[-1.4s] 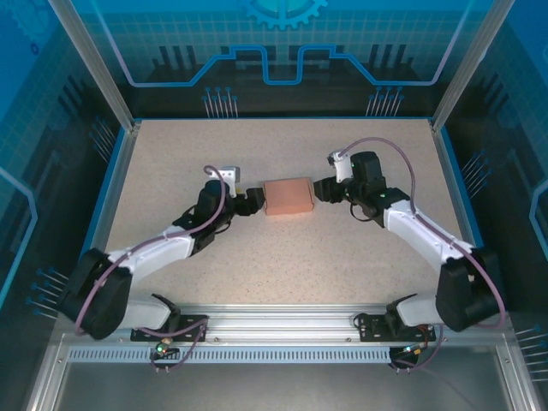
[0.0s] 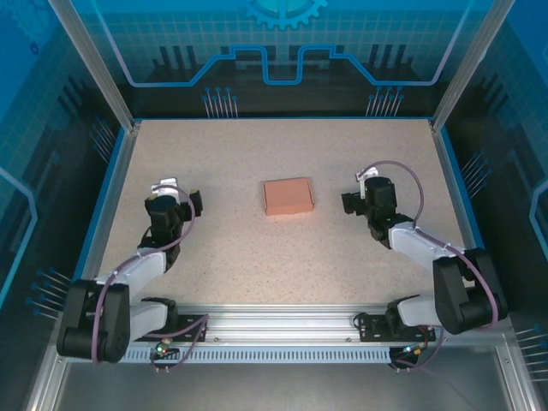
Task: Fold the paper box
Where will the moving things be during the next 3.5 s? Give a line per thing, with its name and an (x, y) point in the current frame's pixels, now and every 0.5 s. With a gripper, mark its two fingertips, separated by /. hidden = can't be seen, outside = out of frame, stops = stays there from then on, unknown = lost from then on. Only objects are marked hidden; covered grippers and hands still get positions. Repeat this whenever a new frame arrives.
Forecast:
robot's left gripper: (160, 196)/(191, 192) (176, 197)/(205, 195) stops

